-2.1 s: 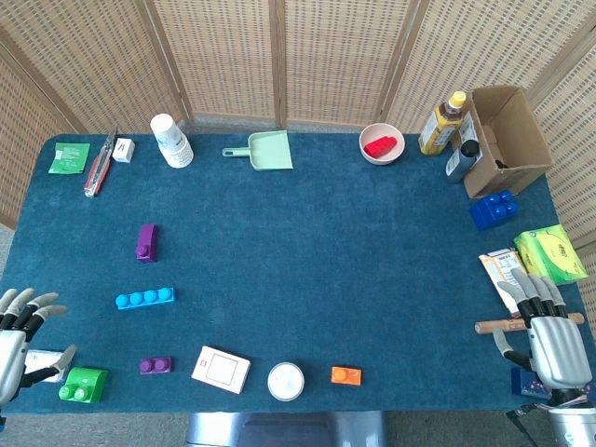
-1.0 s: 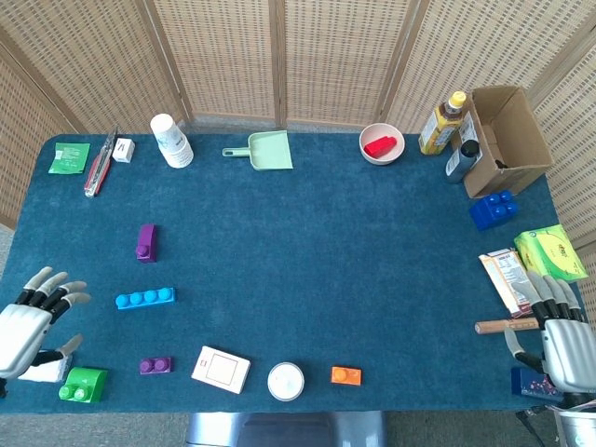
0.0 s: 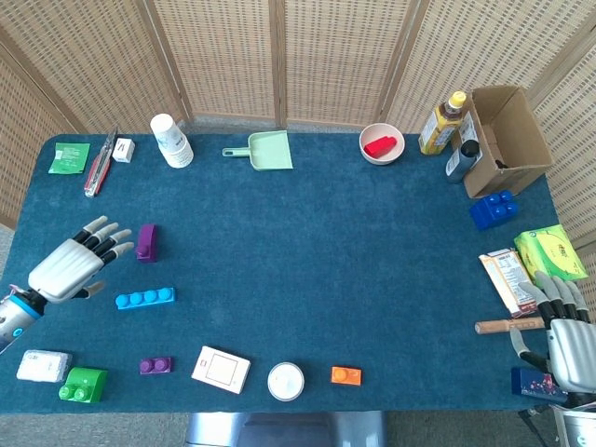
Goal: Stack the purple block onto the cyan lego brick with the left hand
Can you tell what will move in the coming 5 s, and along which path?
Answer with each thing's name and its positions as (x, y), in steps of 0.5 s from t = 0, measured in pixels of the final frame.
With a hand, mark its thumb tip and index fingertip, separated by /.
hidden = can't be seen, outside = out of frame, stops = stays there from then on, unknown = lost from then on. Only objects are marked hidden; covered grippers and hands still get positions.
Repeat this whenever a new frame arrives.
purple curved block: (146, 243) (146, 243) (146, 243) (148, 243) (155, 240) (155, 240) (150, 244) (135, 261) (114, 285) (115, 292) (122, 295)
left robot hand: (103, 283)/(133, 245) (117, 268)/(146, 233) (130, 261)/(159, 227) (141, 257)/(169, 223) (153, 251)/(171, 227) (154, 249)/(165, 232) (148, 254)/(156, 235) (134, 273)/(140, 252) (115, 297)/(118, 277) (116, 304)/(119, 284) (125, 306)/(125, 287)
right robot hand: (514, 329)/(520, 284) (523, 328)/(531, 283) (535, 329)/(545, 286) (545, 333)/(557, 289) (551, 335)/(564, 291) (554, 335)/(568, 292) (548, 332)/(560, 290) (537, 326)/(545, 285) (530, 325)/(537, 284) (534, 327)/(542, 287) (541, 330)/(549, 290)

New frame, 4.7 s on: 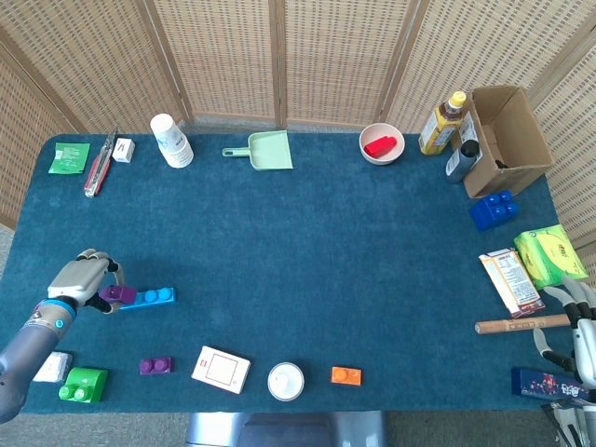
purple curved block: (117, 294) (126, 296) (130, 294) stops
left robot hand: (119, 305)/(121, 286) (128, 307)/(128, 288) (133, 304)/(132, 285) (137, 302)/(135, 283) stops
right robot hand: (537, 329)/(545, 289) (543, 332)/(551, 291) (545, 333)/(554, 293) (548, 335)/(558, 295) (550, 335)/(561, 295) (553, 336)/(563, 296) stops

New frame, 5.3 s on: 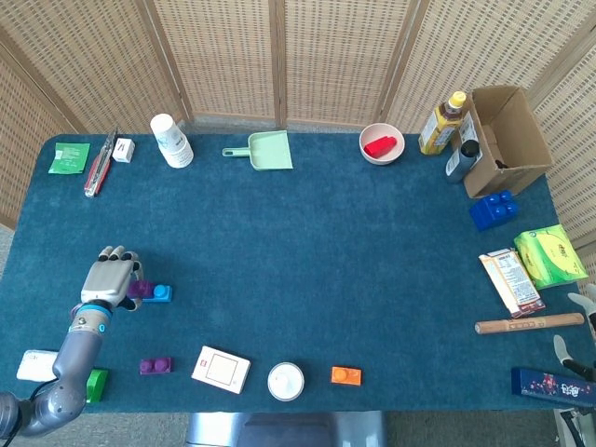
left robot hand: (141, 300)/(141, 280) (141, 299)/(144, 260) (143, 280)/(137, 243) (90, 241)/(120, 231) (77, 241)/(126, 242) (93, 242)/(140, 248) (105, 244)/(149, 252) (112, 246)/(153, 257) (116, 246)/(155, 260) (121, 245)/(157, 259) (115, 245)/(153, 259)
right robot hand: (557, 336)/(568, 295) (556, 336)/(568, 293) (538, 332)/(548, 289) (528, 330)/(536, 287) (532, 331)/(540, 288) (535, 332)/(545, 288) (539, 332)/(548, 289) (542, 332)/(553, 289) stops

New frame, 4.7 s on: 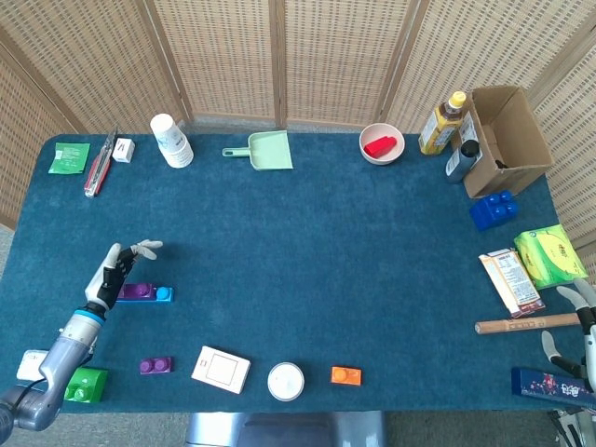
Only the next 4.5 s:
left robot hand: (118, 244)/(155, 258) (112, 245)/(151, 259) (110, 247)/(149, 261) (115, 251)/(151, 265) (119, 252)/(154, 268) (122, 252)/(155, 269) (118, 249)/(152, 265) (99, 247)/(137, 259) (71, 259)/(104, 260) (48, 301)/(52, 282)
right robot hand: (546, 332)/(557, 288) (545, 331)/(556, 287) (543, 331)/(554, 287) (542, 330)/(553, 286) (542, 330)/(553, 286) (544, 330)/(556, 286) (545, 329)/(558, 285) (540, 325)/(552, 279) (529, 315)/(537, 270) (522, 320)/(524, 277)

